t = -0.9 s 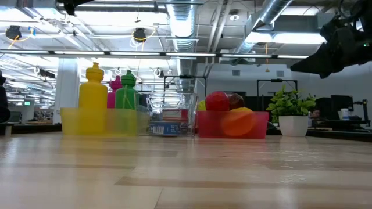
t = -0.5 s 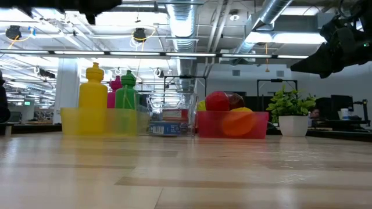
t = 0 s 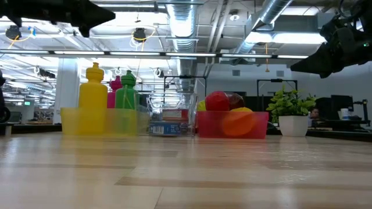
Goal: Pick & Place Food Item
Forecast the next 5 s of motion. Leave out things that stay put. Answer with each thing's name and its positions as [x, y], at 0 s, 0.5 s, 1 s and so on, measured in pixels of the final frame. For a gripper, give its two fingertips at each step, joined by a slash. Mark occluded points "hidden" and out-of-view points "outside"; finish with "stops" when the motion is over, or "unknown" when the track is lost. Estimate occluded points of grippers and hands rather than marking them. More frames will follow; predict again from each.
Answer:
robot's left gripper: [117, 16]/[117, 16] [98, 7]/[98, 6] [89, 5]/[89, 5] [93, 20]/[93, 20] [103, 46]/[103, 45] [104, 53]/[104, 53] stops

